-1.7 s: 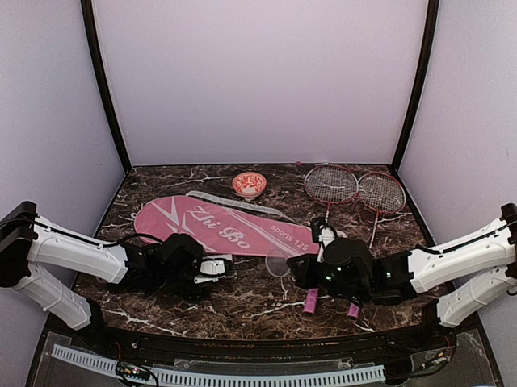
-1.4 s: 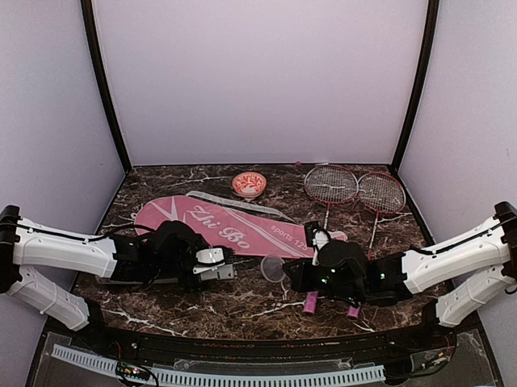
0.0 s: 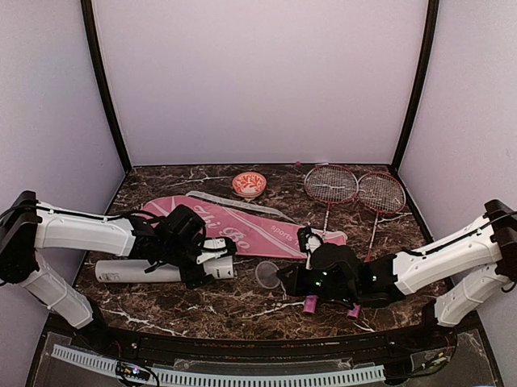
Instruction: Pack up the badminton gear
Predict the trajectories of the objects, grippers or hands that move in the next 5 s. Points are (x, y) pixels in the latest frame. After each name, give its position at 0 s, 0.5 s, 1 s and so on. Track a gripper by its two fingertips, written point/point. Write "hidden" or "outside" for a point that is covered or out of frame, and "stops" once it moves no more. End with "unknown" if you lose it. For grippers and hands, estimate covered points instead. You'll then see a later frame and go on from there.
white shuttlecock tube: (165, 270) (165, 270) (166, 270) (171, 269) (178, 267) stops
clear plastic tube lid: (267, 275) (265, 275) (264, 273) (272, 266) (266, 265) (263, 262) (259, 260) (255, 259) (252, 258) (249, 259) (247, 259)
robot's left gripper: (206, 252)/(213, 281) (203, 256)/(211, 282) (206, 261)/(212, 281) (211, 255)/(216, 278) (219, 250)/(224, 275) stops
robot's right gripper: (278, 273)/(278, 273) (274, 274)/(274, 274) (275, 273)/(275, 273) (284, 264)/(284, 264) (278, 261)/(278, 261) (275, 260)/(275, 260) (269, 258)/(270, 258) (264, 258)/(265, 258) (260, 257)/(260, 257) (256, 260)/(256, 260) (253, 261)/(254, 261)

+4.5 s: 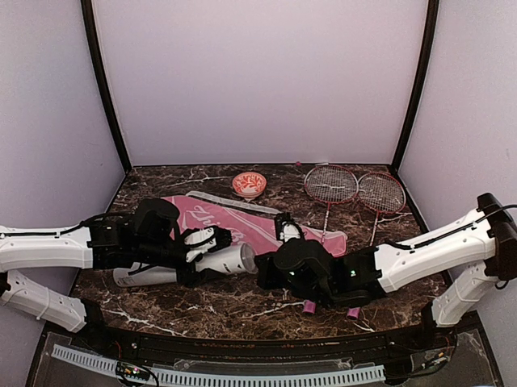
white shuttlecock tube: (183, 266) (181, 268) (179, 271) (176, 275) (178, 281) (183, 288) (185, 294) (185, 298) (184, 296) stops
clear plastic tube lid: (249, 259) (247, 259) (246, 261) (245, 264) (249, 273) (257, 285) (262, 293) (264, 297) (263, 294) (262, 289) (260, 288)
robot's left gripper: (220, 250)/(225, 277) (219, 253)/(224, 278) (219, 255)/(224, 279) (220, 259)/(225, 284) (216, 265)/(221, 289) (228, 274)/(231, 298) (232, 284)/(235, 309) (233, 287)/(235, 315) (231, 287)/(233, 310) (232, 282)/(234, 306) (232, 280)/(235, 304)
robot's right gripper: (256, 260)/(256, 260) (253, 261)/(254, 261) (253, 261)/(254, 261) (253, 262)/(254, 262) (246, 268)/(247, 268) (259, 278)/(259, 278) (262, 290)/(262, 290) (268, 293)/(268, 293) (268, 292)/(269, 292) (266, 285)/(266, 285) (262, 283)/(262, 283)

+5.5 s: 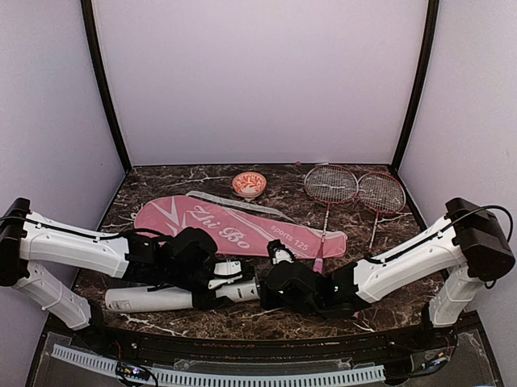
white shuttlecock tube: (182, 294) (181, 295) (178, 298) (176, 301) (174, 303) (174, 299) (178, 289) (191, 276) (195, 274) stops
clear plastic tube lid: (258, 287) (257, 287) (253, 288) (251, 290) (249, 291) (247, 283) (248, 270) (258, 246) (265, 235) (274, 236) (266, 238)
robot's left gripper: (231, 282)/(233, 305) (230, 282)/(233, 307) (227, 282)/(230, 307) (226, 285)/(229, 310) (224, 287)/(227, 310) (223, 286)/(226, 309) (222, 267)/(226, 294) (235, 254)/(239, 284) (235, 248)/(240, 278) (233, 243)/(241, 274) (233, 243)/(241, 274)
robot's right gripper: (259, 284)/(259, 284) (258, 283)/(258, 283) (254, 282)/(254, 282) (250, 284)/(251, 284) (247, 284)/(248, 284) (246, 282)/(246, 282) (248, 263)/(248, 263) (264, 232)/(265, 232) (279, 225)/(279, 224) (286, 230)/(287, 230) (276, 233)/(277, 233)

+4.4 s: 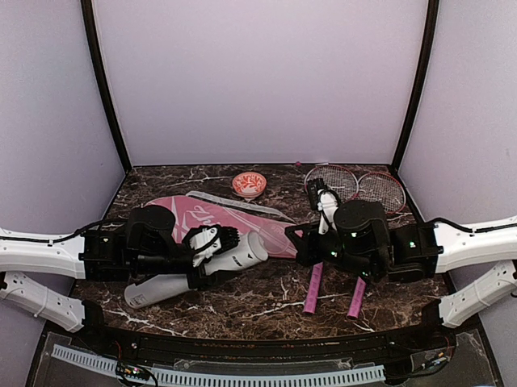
white shuttlecock tube: (195, 272) (195, 272) (195, 272) (193, 273) (189, 275) (188, 276) (186, 278) (183, 282) (177, 287) (172, 291) (170, 293)
clear plastic tube lid: (275, 236) (267, 237) (261, 243) (257, 246) (254, 250) (253, 251) (253, 256) (251, 262) (246, 269) (243, 273) (242, 274)
robot's left gripper: (233, 244)/(240, 274) (233, 243)/(241, 274) (233, 243)/(241, 274) (233, 245)/(240, 275) (232, 244)/(240, 275) (232, 246)/(239, 274) (232, 249)/(239, 278) (232, 253)/(239, 282) (228, 262)/(233, 289) (225, 267)/(230, 293) (221, 269)/(227, 294)
robot's right gripper: (287, 230)/(287, 230) (278, 231)/(279, 231) (272, 235)/(273, 234) (265, 242)/(266, 242) (261, 247)/(262, 247) (257, 247)/(258, 247) (257, 258)/(258, 258) (254, 259)/(254, 259) (248, 268)/(248, 267) (244, 272)/(244, 272) (240, 274)/(240, 274)

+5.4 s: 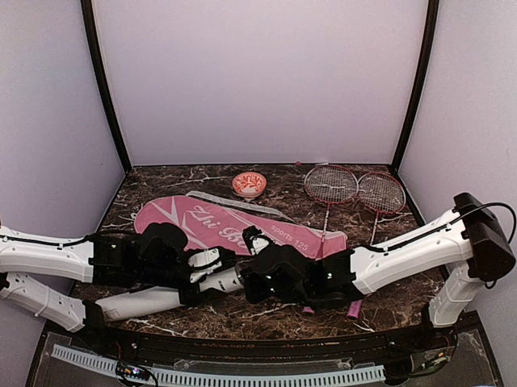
white shuttlecock tube: (170, 293) (176, 291) (181, 290) (183, 290) (184, 291) (184, 294) (184, 294) (184, 294) (184, 294) (182, 293) (185, 280)
clear plastic tube lid: (241, 275) (264, 278) (284, 281) (284, 285) (284, 289) (284, 289) (286, 278) (293, 274) (294, 274) (297, 272) (298, 262)
robot's left gripper: (221, 270)/(226, 295) (231, 264)/(237, 290) (233, 268)/(239, 292) (236, 273)/(242, 299) (234, 269)/(242, 299) (227, 269)/(235, 300) (223, 275)/(230, 307) (219, 273)/(225, 305) (220, 276)/(225, 307) (223, 276)/(227, 303) (220, 258)/(228, 284)
robot's right gripper: (240, 275)/(241, 275) (270, 269)/(270, 269) (297, 276)/(297, 276) (291, 283)/(295, 282) (294, 286)/(300, 285) (290, 283)/(294, 281) (295, 278)/(295, 278) (307, 269)/(307, 269) (304, 269)/(304, 269) (306, 270)/(307, 270) (310, 263)/(310, 263)

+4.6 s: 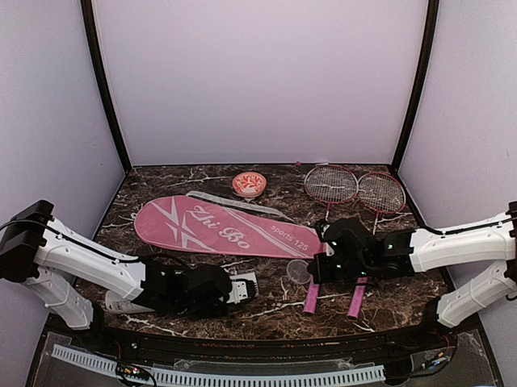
white shuttlecock tube: (182, 293) (186, 275) (187, 273) (188, 274) (188, 274) (188, 275) (188, 275) stops
clear plastic tube lid: (299, 272) (297, 259) (278, 249) (262, 244) (258, 245) (256, 245) (254, 246) (253, 247) (255, 251) stops
robot's left gripper: (222, 276)/(226, 302) (217, 248)/(226, 275) (216, 246)/(225, 273) (218, 248)/(226, 275) (219, 249)/(226, 276) (219, 249)/(226, 276) (219, 250)/(226, 276) (218, 251)/(226, 277) stops
robot's right gripper: (309, 268)/(310, 268) (306, 257)/(306, 257) (281, 232)/(281, 232) (272, 242)/(273, 242) (265, 242)/(266, 242) (263, 244)/(263, 244) (261, 246)/(261, 246) (258, 246)/(258, 246) (260, 250)/(260, 250) (259, 255)/(260, 255) (264, 255)/(265, 255)

